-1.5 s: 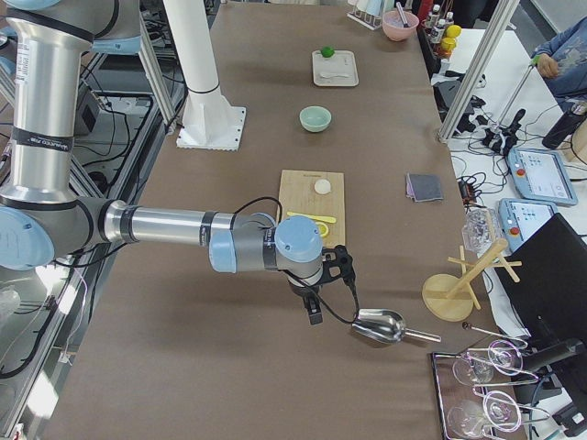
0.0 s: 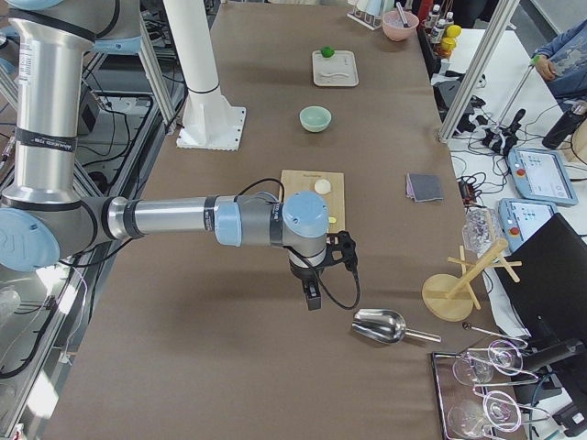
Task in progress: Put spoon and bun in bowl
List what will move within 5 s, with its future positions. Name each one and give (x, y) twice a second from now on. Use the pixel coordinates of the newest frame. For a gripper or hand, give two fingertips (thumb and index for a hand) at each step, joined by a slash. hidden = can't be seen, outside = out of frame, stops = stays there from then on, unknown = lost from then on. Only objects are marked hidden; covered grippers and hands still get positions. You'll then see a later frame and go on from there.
white spoon: (334, 75) (334, 75) (334, 75) (334, 75) (334, 75) (334, 75) (334, 75) (334, 75) (334, 75) (333, 77) (325, 88)
left gripper: (310, 309)/(319, 308) (309, 300)/(318, 299) (309, 290)/(318, 289) (309, 276)/(318, 275) (312, 244)/(320, 244) (317, 228)/(325, 227) (322, 211)/(330, 209) (323, 204)/(332, 202) (322, 202)/(331, 201) (322, 199)/(330, 197) (323, 193)/(331, 191)
right gripper: outside outside outside outside (328, 14)/(328, 17) (335, 38)/(335, 41) (341, 62)/(341, 65) (341, 73)/(341, 76) (339, 74)/(339, 77) (337, 76)/(337, 79) (330, 87)/(330, 90)

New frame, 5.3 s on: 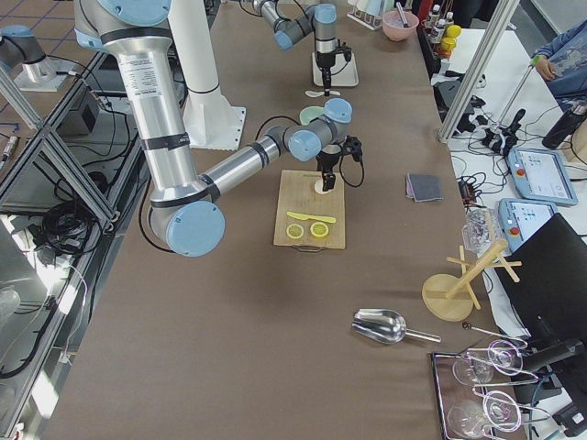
white round bun: (322, 186) (322, 186) (323, 187) (323, 187) (326, 163) (329, 137) (317, 127) (309, 120) stops
white spoon: (321, 93) (321, 102) (320, 111) (320, 120) hidden hidden hidden (324, 118) stops
left gripper: (324, 191)/(332, 188) (323, 190)/(331, 187) (323, 190)/(331, 187) (322, 190)/(330, 186) (324, 163)/(331, 161) (326, 136)/(332, 135) (318, 119)/(322, 120) (318, 123)/(323, 125) (333, 167)/(340, 167) (348, 212)/(356, 209) (342, 242)/(351, 240)
right gripper: (327, 93)/(327, 95) (327, 99)/(327, 102) (328, 105)/(328, 108) (328, 112)/(328, 114) (332, 86)/(332, 90) (337, 60)/(337, 64) (338, 55)/(338, 59) (340, 46)/(340, 50) (340, 29)/(340, 33) (341, 12)/(341, 16) outside

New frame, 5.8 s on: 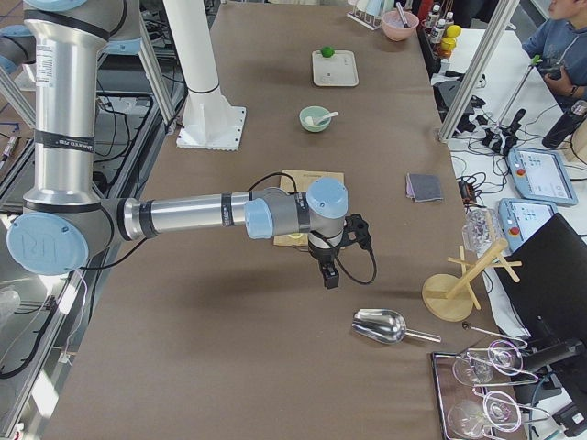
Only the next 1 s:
person's hand: (561, 68)/(546, 76) (557, 59)/(551, 60) (563, 41)/(567, 31)

